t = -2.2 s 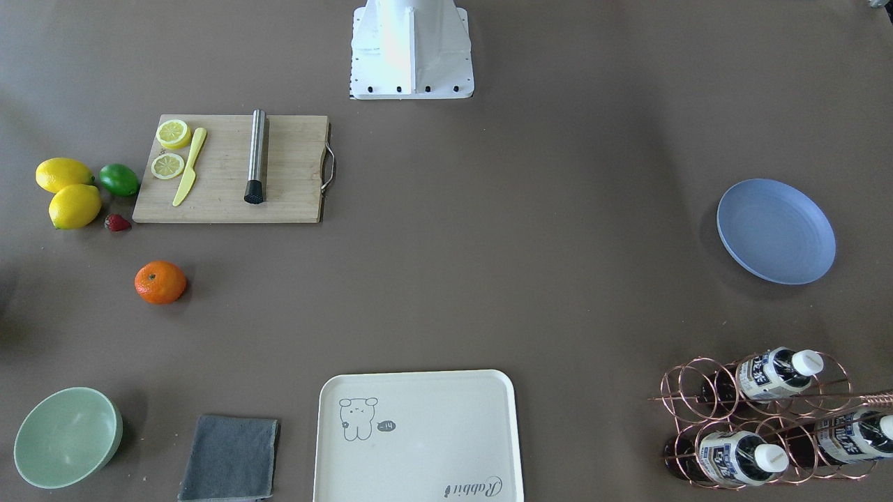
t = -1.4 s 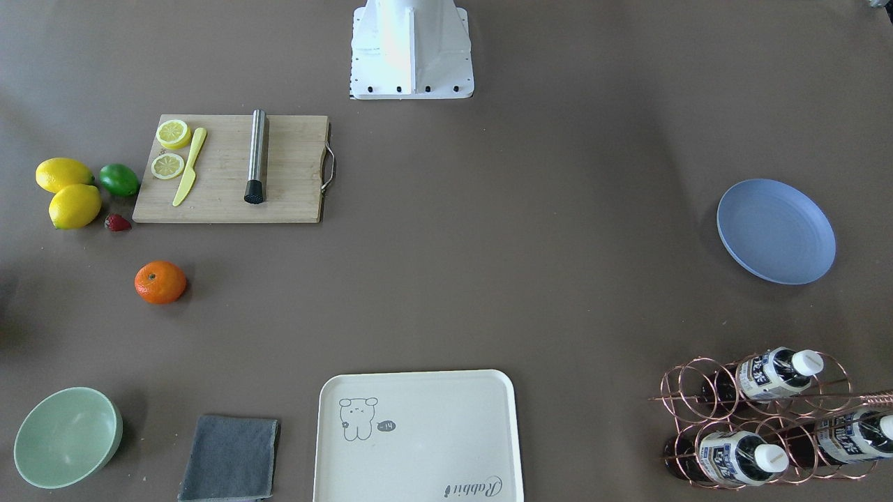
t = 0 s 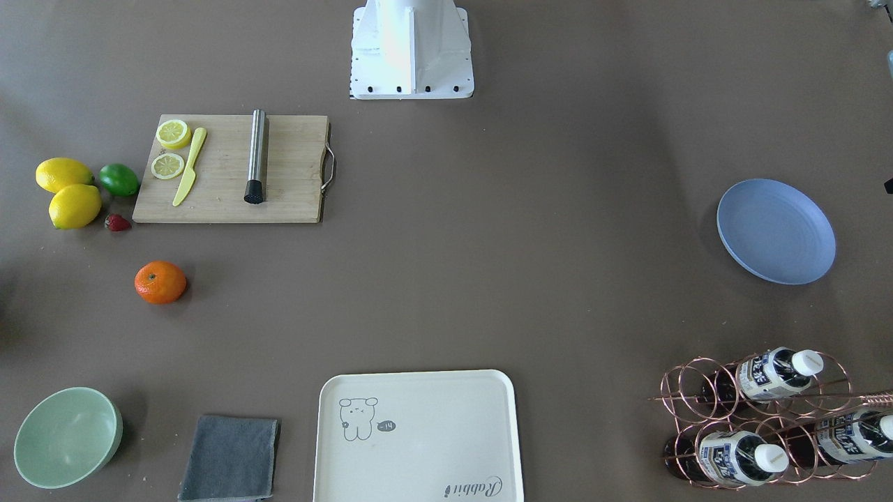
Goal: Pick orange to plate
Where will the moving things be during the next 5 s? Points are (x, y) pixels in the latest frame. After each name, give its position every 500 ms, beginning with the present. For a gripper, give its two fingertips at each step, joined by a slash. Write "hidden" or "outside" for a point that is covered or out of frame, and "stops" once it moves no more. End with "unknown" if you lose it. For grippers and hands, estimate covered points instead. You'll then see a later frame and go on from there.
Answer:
robot's left gripper: outside outside/(877, 177) outside/(876, 178) outside/(872, 176) outside/(871, 175) outside/(866, 178) outside/(858, 208) (887, 230)/(843, 221) (867, 249)/(825, 240) (852, 254)/(818, 247) (844, 254)/(822, 249)

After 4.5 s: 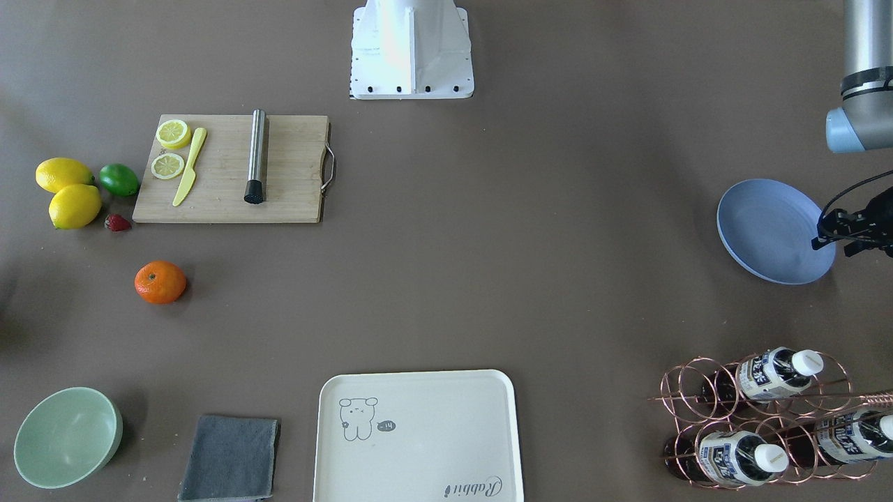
blue plate: (776, 231) (777, 237) (772, 241) (716, 240) (659, 239) (548, 228) (481, 222) (459, 220) (440, 215) (421, 210) (416, 209)
orange: (160, 282) (160, 282) (160, 282) (160, 282) (160, 282) (160, 282) (160, 282) (160, 282) (160, 282) (160, 282) (197, 284)
robot's left gripper: (852, 254)/(818, 247) (844, 254)/(822, 249) (833, 256)/(828, 255) (813, 264)/(811, 263) (732, 243)/(731, 243) (594, 221)/(592, 220) (503, 208)/(502, 208) (481, 198)/(480, 198) (478, 200)/(476, 200) (483, 201)/(469, 201) (496, 207)/(472, 207)
robot's right gripper: outside outside outside outside (21, 269)/outside (100, 287)/(44, 295) (148, 289)/(93, 296) (171, 284)/(117, 292) (183, 283)/(130, 291) (184, 283)/(136, 291) (206, 289)/(163, 296)

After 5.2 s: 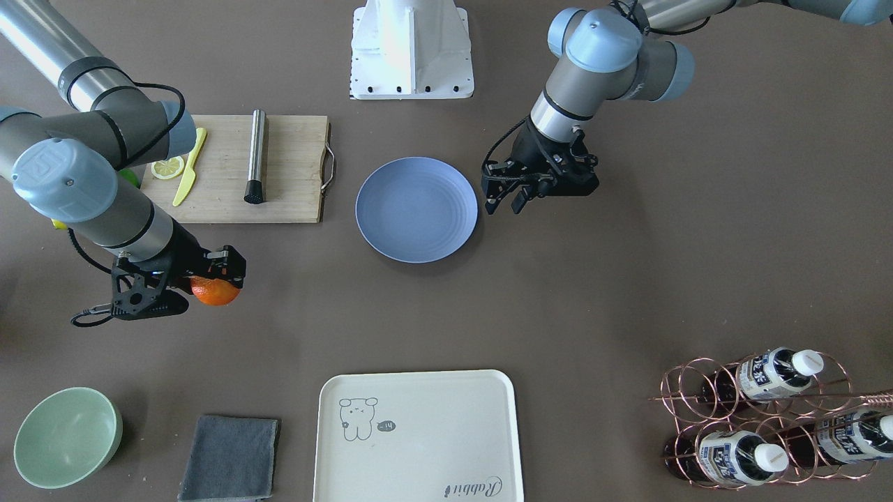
orange: (215, 284) (307, 241) (392, 202) (405, 201) (416, 201) stops
robot's left gripper: (513, 213)/(489, 213) (615, 235)/(589, 233) (670, 242)/(641, 241) (681, 240)/(650, 239) (690, 239)/(648, 237) (771, 241)/(718, 237) outside/(864, 204) outside outside outside outside
robot's right gripper: (236, 286)/(193, 291) (349, 233)/(309, 236) (427, 201)/(389, 203) (438, 201)/(402, 202) (437, 205)/(395, 206) (389, 230)/(340, 231) (184, 265)/(127, 274) outside outside outside outside

